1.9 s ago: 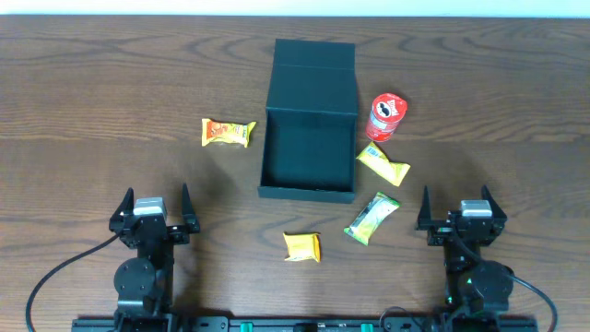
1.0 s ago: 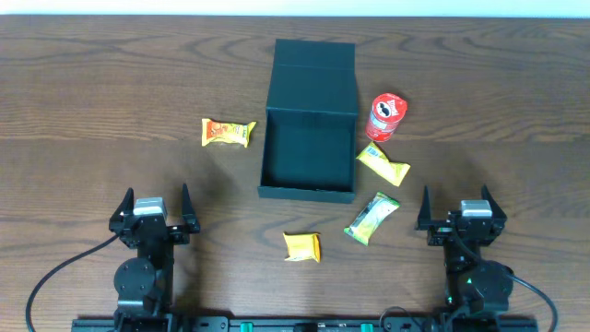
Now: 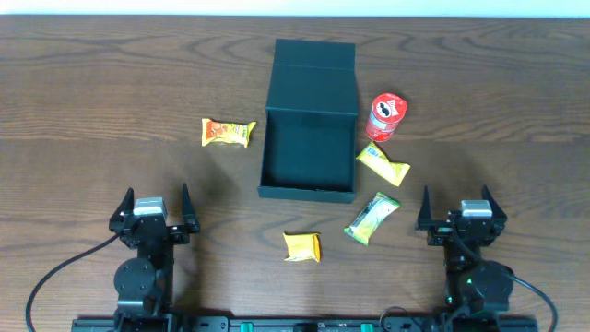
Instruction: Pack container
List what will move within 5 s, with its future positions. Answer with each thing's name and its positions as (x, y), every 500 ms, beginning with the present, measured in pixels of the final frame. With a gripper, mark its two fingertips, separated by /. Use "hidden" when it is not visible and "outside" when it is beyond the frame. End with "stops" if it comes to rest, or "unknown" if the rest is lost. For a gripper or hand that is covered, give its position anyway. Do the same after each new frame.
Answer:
left gripper: (130, 188)/(184, 183) (94, 179)/(163, 175) (55, 160)/(140, 156) (67, 31)/(156, 30) (210, 59)/(215, 92) (230, 81)/(233, 112) (230, 83)/(234, 115) stops
right gripper: (426, 185)/(485, 184) (474, 178)/(543, 191) (531, 160)/(588, 184) (520, 25)/(563, 27) (426, 106)/(431, 73) (398, 113)/(408, 77) (391, 98)/(397, 66) (390, 111)/(380, 86) (391, 119)/(370, 98) (393, 121)/(367, 103) (392, 120)/(369, 108)

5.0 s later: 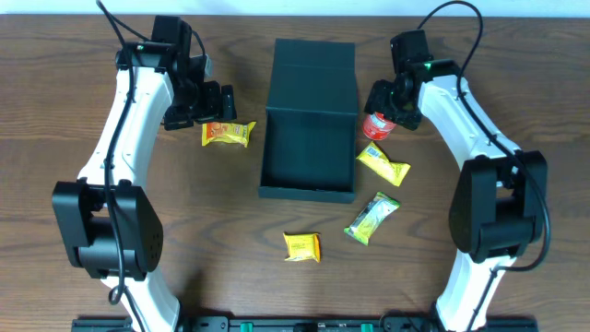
red Pringles can: (382, 117) (378, 110) (345, 100) (315, 117) (305, 129) (293, 130) (293, 130) (293, 130) (293, 130) (301, 130) (308, 130)
right gripper: (392, 120)/(369, 108) (390, 110)/(367, 97) (358, 102)/(338, 87) (335, 122)/(313, 103) (328, 135)/(303, 115) (324, 136)/(305, 112) (309, 128)/(307, 124) (305, 127)/(303, 123) (302, 126)/(299, 122) (312, 122)/(309, 119) (328, 120)/(326, 116)

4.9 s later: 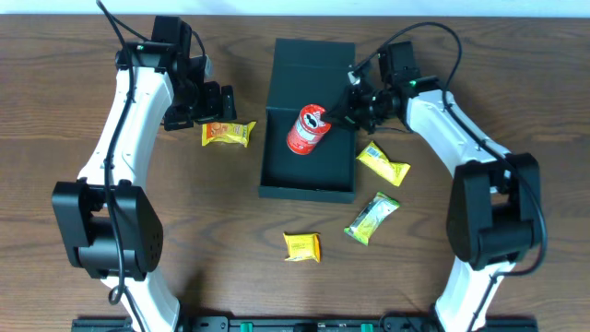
red Pringles can: (309, 129) (303, 133) (303, 133) (303, 133) (303, 133) (307, 133) (313, 132) (318, 130) (302, 131) stops
right gripper: (324, 120)/(322, 116) (347, 121)/(345, 117) (316, 122)/(313, 118) (317, 124)/(315, 119) (316, 124)/(314, 120) (321, 127)/(319, 122) (333, 129)/(331, 124) (342, 130)/(340, 125) (331, 121)/(328, 116) (303, 120)/(301, 116) (306, 123)/(304, 119)

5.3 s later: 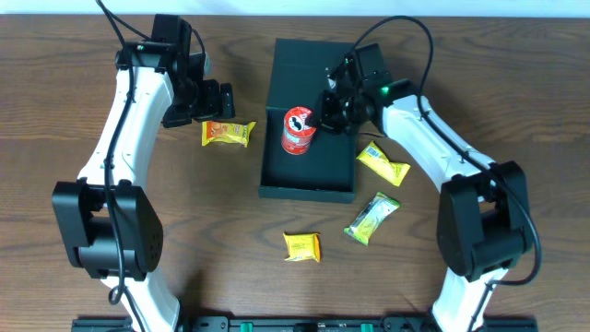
red Pringles can: (299, 130) (311, 139) (320, 145) (320, 145) (321, 145) (324, 147) (337, 142) (340, 136) stops
dark box with hinged lid: (310, 122) (310, 122) (310, 122) (310, 122) (310, 122) (310, 122) (319, 120) stops
left gripper: (230, 85)/(233, 117) (230, 85)/(233, 117) (229, 85)/(231, 117) (223, 86)/(226, 118) (215, 86)/(219, 118) (211, 84)/(216, 116) (211, 86)/(216, 117) (211, 86)/(216, 117) (212, 83)/(216, 115) (213, 77)/(217, 109) (213, 77)/(217, 109)
right gripper: (308, 125)/(306, 120) (329, 124)/(327, 119) (335, 130)/(332, 125) (308, 149)/(303, 147) (289, 165)/(283, 164) (294, 166)/(287, 168) (303, 157)/(296, 158) (314, 147)/(307, 149) (340, 145)/(333, 141) (387, 155)/(381, 121) (385, 180)/(380, 147)

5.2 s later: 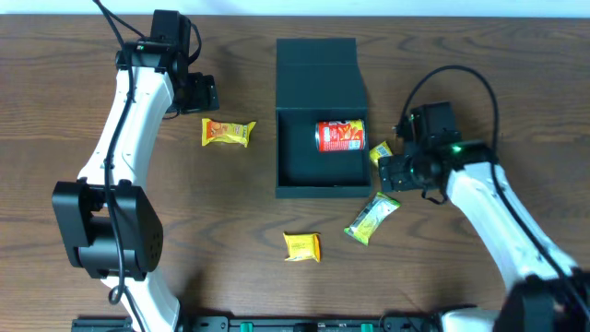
yellow snack bar: (392, 167) (392, 167) (392, 167) (394, 167) (395, 148) (383, 134) (338, 141) (301, 160) stops
left gripper: (213, 77)/(217, 109) (212, 83)/(216, 115) (211, 86)/(216, 119) (211, 88)/(216, 120) (211, 87)/(216, 119) (212, 84)/(216, 116) (213, 80)/(217, 111) (213, 76)/(217, 108) (221, 79)/(210, 119) (232, 97)/(212, 144) (232, 113)/(229, 149)
right gripper: (383, 192)/(380, 160) (379, 182)/(373, 152) (382, 180)/(377, 153) (383, 177)/(381, 155) (385, 157)/(382, 133) (376, 141)/(373, 117) (339, 142)/(337, 114) (309, 138)/(306, 104) (332, 102)/(332, 66) (360, 88)/(364, 46) (359, 102)/(361, 61)

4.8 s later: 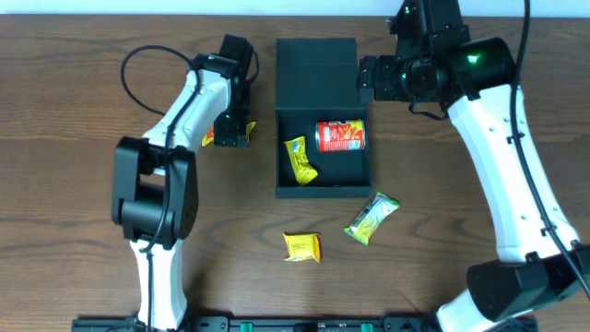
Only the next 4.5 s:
yellow and orange snack packet: (228, 133) (228, 133) (228, 133) (228, 133) (228, 127) (231, 109) (238, 93) (268, 107) (295, 130) (309, 147)
left gripper: (233, 109)/(231, 146) (230, 118)/(226, 153) (228, 119)/(223, 149) (229, 122)/(225, 146) (231, 119)/(225, 140) (238, 101)/(225, 119) (251, 87)/(228, 97) (283, 97)/(258, 99) (306, 112)/(281, 112) (313, 121)/(286, 120)
right gripper: (359, 100)/(361, 58) (359, 106)/(360, 65) (360, 109)/(361, 68) (360, 110)/(361, 70) (360, 111)/(361, 70) (360, 110)/(361, 69) (358, 103)/(361, 62) (360, 98)/(362, 56) (363, 104)/(364, 62) (366, 113)/(365, 72)

